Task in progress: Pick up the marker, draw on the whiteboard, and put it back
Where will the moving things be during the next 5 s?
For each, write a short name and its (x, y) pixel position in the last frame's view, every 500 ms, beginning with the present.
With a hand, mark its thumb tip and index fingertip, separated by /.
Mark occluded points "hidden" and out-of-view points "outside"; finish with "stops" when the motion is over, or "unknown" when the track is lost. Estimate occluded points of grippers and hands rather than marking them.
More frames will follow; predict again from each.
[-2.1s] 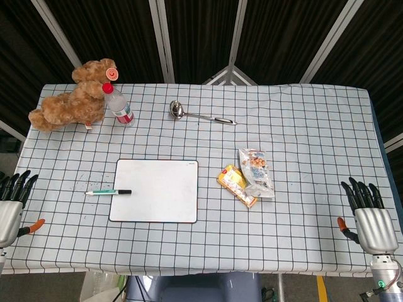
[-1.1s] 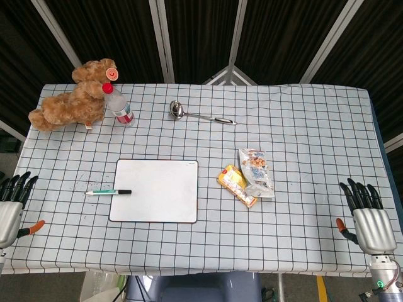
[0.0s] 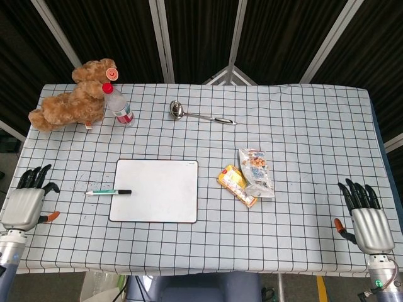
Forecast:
green and white marker with black cap: (109, 192) (109, 192) (109, 192) (109, 192) (109, 192) (113, 191) (134, 184) (163, 184) (172, 185) (165, 180) (155, 174)
left robot hand: (59, 213)/(59, 192) (80, 206)/(80, 190) (92, 201)/(93, 188) (104, 198)/(105, 188) (108, 196)/(109, 189) (112, 194)/(113, 187) (136, 187)/(135, 181) (164, 188)/(163, 182) (173, 189)/(172, 182) (165, 184)/(164, 178) (155, 178)/(154, 172)

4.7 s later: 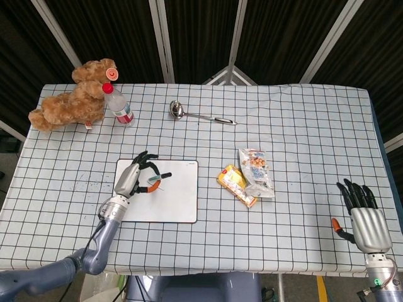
green and white marker with black cap: (159, 177) (152, 172) (156, 177) (164, 181) (165, 182) (160, 183) (151, 181) (135, 175) (112, 177) (105, 182) (111, 184)
left robot hand: (159, 181)/(159, 175) (152, 176)/(151, 170) (157, 180)/(155, 175) (165, 185)/(164, 179) (167, 185)/(165, 180) (160, 187)/(159, 181) (152, 184)/(150, 178) (136, 178)/(134, 172) (113, 180)/(112, 174) (104, 188)/(103, 179) (100, 197)/(98, 173)

